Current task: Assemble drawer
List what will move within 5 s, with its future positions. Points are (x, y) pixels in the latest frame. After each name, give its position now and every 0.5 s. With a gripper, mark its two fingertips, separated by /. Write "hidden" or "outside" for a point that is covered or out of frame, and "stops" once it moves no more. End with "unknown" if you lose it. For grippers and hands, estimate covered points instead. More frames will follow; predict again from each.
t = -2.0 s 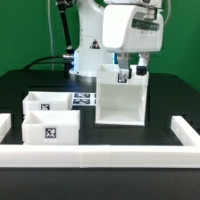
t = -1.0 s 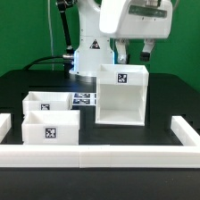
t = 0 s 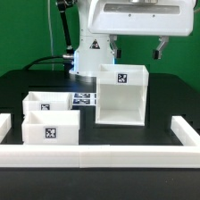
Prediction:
white drawer housing: (122, 95) (122, 95) (122, 95) (122, 95) (125, 95) (124, 95) (123, 95) (125, 102) (132, 111) (134, 111) (135, 110)
gripper: (121, 58)/(152, 58) (125, 61)/(156, 62) (132, 69)/(161, 70) (131, 74)/(160, 75) (137, 78)/(155, 79) (145, 78)/(147, 78) (145, 78)/(147, 78) (148, 84)/(150, 84) (158, 93)/(160, 93) (163, 94)/(165, 94) (164, 93)/(166, 93)

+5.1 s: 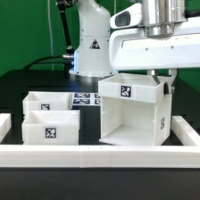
white drawer housing: (135, 110) (141, 110) (147, 110) (150, 111) (155, 112) (157, 113) (154, 113) stops
gripper: (163, 93)/(165, 93) (160, 95)/(162, 95) (165, 93)/(166, 93) (162, 97)/(163, 98) (171, 101)/(173, 101) (171, 103)/(172, 104) (167, 103)/(172, 104) (156, 89)/(181, 90) (139, 70)/(173, 66) (125, 72)/(163, 68) (106, 75)/(142, 68)

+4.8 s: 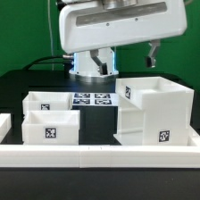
white drawer with knob: (51, 128) (51, 128) (51, 128) (51, 128) (51, 128) (51, 128) (48, 129) (46, 129) (41, 129) (41, 128) (46, 127)
gripper: (106, 74)/(143, 67) (87, 74)/(123, 68) (59, 93)/(93, 87) (48, 106)/(82, 101) (45, 112)/(78, 106) (46, 123)/(78, 117) (48, 131)/(79, 126) (55, 131)/(74, 128) (63, 129)/(65, 129) (63, 128)/(65, 128) (64, 118)/(66, 117)

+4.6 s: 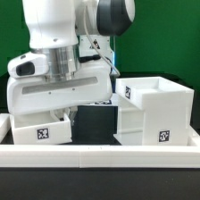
white drawer housing: (154, 113) (154, 113) (154, 113) (154, 113) (154, 113) (154, 113) (155, 113) (159, 113) (160, 113) (162, 114) (163, 114)
white drawer with knob: (41, 128) (48, 127) (54, 126) (61, 126) (72, 127) (88, 128) (98, 130) (106, 131) (110, 133) (113, 134) (115, 134)
gripper: (63, 124)/(65, 124) (64, 118)/(66, 118) (66, 119)/(68, 118) (68, 120)/(69, 119) (74, 122)/(74, 121) (75, 122)/(75, 121) (91, 125)/(91, 124) (96, 125)/(96, 124) (99, 127)/(99, 126) (99, 128)/(99, 127) (105, 130)/(104, 129)

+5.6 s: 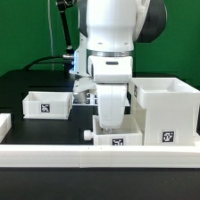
white drawer with knob: (117, 134) (114, 134) (117, 134) (116, 134) (115, 134) (116, 134) (118, 135) (122, 135) (124, 135) stops
gripper: (108, 132)/(107, 131) (104, 132)/(104, 131) (107, 132)/(106, 131) (103, 132)/(102, 131) (102, 132)/(102, 131) (104, 132)/(104, 131) (104, 131)/(104, 130) (109, 132)/(109, 131) (112, 132)/(112, 131) (113, 136)/(109, 126) (113, 124)/(109, 113)

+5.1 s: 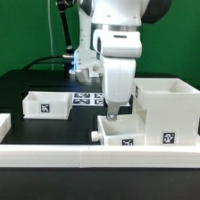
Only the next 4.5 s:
white drawer with knob: (124, 135) (124, 135) (124, 135) (128, 135) (132, 134) (140, 134) (148, 133) stops
gripper: (111, 119)/(107, 108) (73, 119)/(71, 107) (65, 134)/(64, 120) (89, 145)/(86, 129) (97, 146)/(92, 130) (111, 146)/(107, 130) (118, 144)/(116, 128) (116, 145)/(114, 128) (105, 143)/(104, 127) (104, 143)/(103, 126)

